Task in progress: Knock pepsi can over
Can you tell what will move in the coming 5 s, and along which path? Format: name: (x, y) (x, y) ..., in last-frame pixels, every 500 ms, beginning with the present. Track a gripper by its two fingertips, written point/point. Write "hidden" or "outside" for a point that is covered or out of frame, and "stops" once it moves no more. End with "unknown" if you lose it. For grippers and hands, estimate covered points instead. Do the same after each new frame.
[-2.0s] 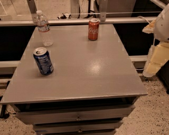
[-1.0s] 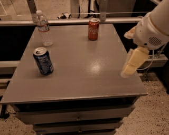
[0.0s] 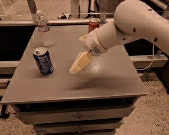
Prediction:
blue pepsi can: (44, 61) (44, 61) (44, 61) (44, 61) (44, 61) (43, 61) (42, 62) (47, 60) (63, 52) (83, 45) (102, 44)
white gripper with yellow fingers: (72, 72)/(79, 39) (68, 72)/(76, 40) (55, 73)/(65, 41) (42, 74)/(55, 42) (33, 76)/(47, 45) (33, 77)/(46, 50) (35, 71)/(44, 55) (42, 67)/(49, 54) (58, 59)/(64, 46) (79, 52)/(84, 39) (98, 51)/(103, 38)

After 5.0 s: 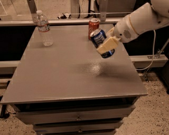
blue pepsi can: (102, 44) (103, 51) (100, 58) (96, 60) (92, 57) (88, 54) (87, 52) stops
white gripper with yellow fingers: (98, 51)/(103, 38) (101, 58)/(103, 44) (100, 65)/(101, 51) (96, 67)/(97, 53) (92, 65)/(93, 51) (90, 69)/(93, 44) (90, 70)/(93, 41) (92, 68)/(96, 39) (97, 66)/(104, 37) (99, 66)/(105, 37) (100, 66)/(107, 37)

